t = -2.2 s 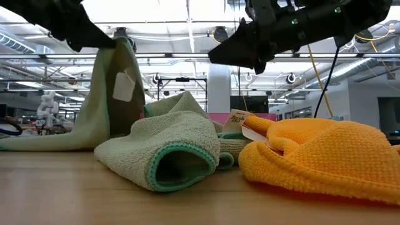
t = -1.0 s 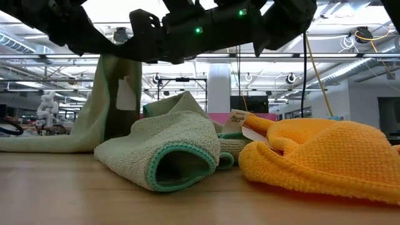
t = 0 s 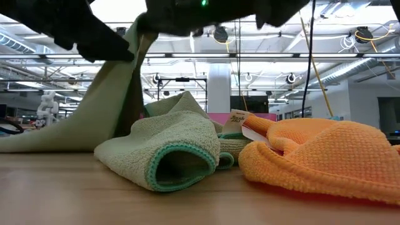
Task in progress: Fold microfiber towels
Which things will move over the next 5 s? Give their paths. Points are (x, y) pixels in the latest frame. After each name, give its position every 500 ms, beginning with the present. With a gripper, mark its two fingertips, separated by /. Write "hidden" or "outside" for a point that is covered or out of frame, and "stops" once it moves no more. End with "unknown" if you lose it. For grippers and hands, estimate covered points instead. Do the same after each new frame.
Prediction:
green microfiber towel: (97, 109) (109, 97) (133, 89) (173, 70) (206, 51) (214, 44) (214, 49) (215, 60) (207, 58) (204, 59) (203, 64)
robot's left gripper: (134, 57)/(128, 47) (107, 68)/(90, 47) (99, 71)/(85, 53) (98, 49)/(81, 27) (137, 88)/(134, 82) (139, 101)/(142, 115) (155, 106)/(155, 112) (131, 5)/(131, 5) outside (152, 10)/(165, 24) outside
robot's right gripper: (138, 27)/(138, 27) outside outside outside outside outside outside outside outside outside outside

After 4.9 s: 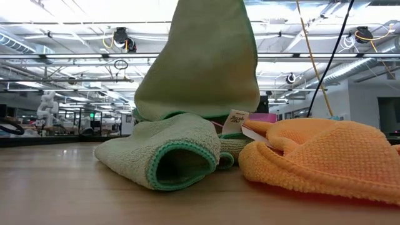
green microfiber towel: (203, 64) (204, 64) (205, 66) (201, 68) (194, 67) (206, 68) (208, 71) (198, 69) (190, 67) (189, 69) (187, 71)
robot's left gripper: outside outside outside (203, 28)/(231, 28) outside (237, 2)/outside (231, 44)/(263, 28) (210, 81)/(242, 84) (164, 77)/(171, 81) (202, 51)/(207, 53) (232, 87)/(246, 101)

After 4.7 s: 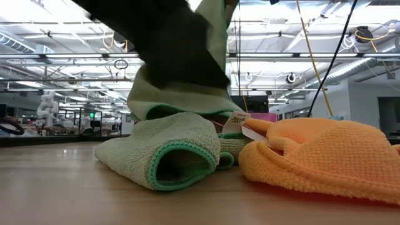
green microfiber towel: (188, 70) (186, 72) (182, 69) (176, 68) (168, 83) (159, 97) (153, 106) (153, 108) (157, 107) (156, 98) (166, 59)
rolled green microfiber towel: (172, 144) (172, 144) (167, 145) (162, 147) stops
robot's left gripper: (217, 68)/(229, 81) (232, 98)/(243, 113) (231, 113)/(235, 120) (194, 71)/(194, 71) outside (85, 83)/(77, 84) (26, 95)/outside (4, 159)/outside (32, 185)/(1, 198) (68, 115)/(68, 115) outside
robot's right gripper: outside outside outside outside outside (203, 36)/(203, 36) (198, 49)/(198, 49) (195, 53)/(195, 53) (196, 53)/(196, 53) (200, 58)/(200, 58) (206, 3)/(206, 3)

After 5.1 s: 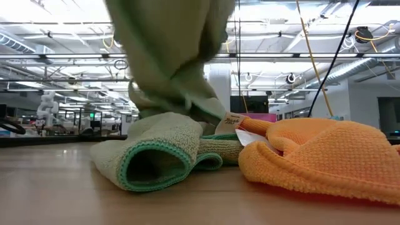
green microfiber towel: (172, 43) (159, 32) (175, 59) (172, 86) (169, 92) (164, 88) (161, 89) (166, 116) (166, 116) (164, 114) (161, 110)
robot's left gripper: outside outside outside (119, 18)/(119, 18) (126, 33)/(126, 33) (76, 17)/(75, 17) (49, 57)/(49, 57) (53, 55)/(44, 50) (94, 97)/(90, 98) (112, 126)/(103, 124) (101, 153)/(95, 150)
robot's right gripper: outside outside outside (227, 53)/(227, 53) (224, 61)/(224, 61) (242, 48)/(242, 48) (265, 70)/(265, 71) (290, 55)/(279, 72) (289, 58)/(281, 73) (287, 59)/(278, 70) (288, 59)/(278, 69)

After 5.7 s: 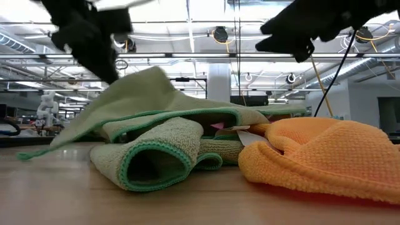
green microfiber towel: (156, 105) (152, 93) (147, 80) (152, 69) (186, 67) (206, 66) (212, 66) (212, 66) (187, 66) (171, 69) (177, 72)
robot's left gripper: (122, 92)/(122, 92) (126, 10)/(126, 9) outside outside (119, 26)/(104, 10) (130, 78)/(122, 66) (191, 49)/(179, 38) (184, 61)/(183, 61) (88, 3)/outside (97, 21)/(86, 5) (145, 54)/(139, 35)
robot's right gripper: (259, 32)/(256, 48) outside/(202, 23) outside outside outside outside outside outside outside outside (169, 3)/(169, 3)

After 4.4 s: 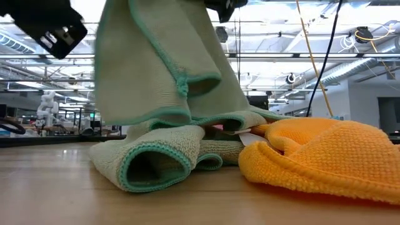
green microfiber towel: (170, 69) (176, 71) (182, 74) (183, 75) (177, 76) (169, 76) (168, 78) (168, 89) (166, 86) (155, 76) (162, 67)
robot's left gripper: (82, 20)/(69, 4) (134, 49)/(126, 31) (175, 71)/(177, 51) (188, 57)/(193, 34) (172, 0)/outside (92, 77)/(91, 77) (102, 98)/(99, 94) (102, 97)/(97, 84) (125, 125)/(118, 111) (101, 52)/(100, 49) outside
robot's right gripper: outside (170, 2)/(170, 2) (171, 7)/(171, 7) (173, 10)/(173, 10) (173, 15)/(173, 15) (171, 10)/(171, 11) (173, 23)/(173, 23) (168, 39)/(168, 39) (165, 38)/(166, 39) (163, 24)/(164, 26) (172, 9)/(178, 27)

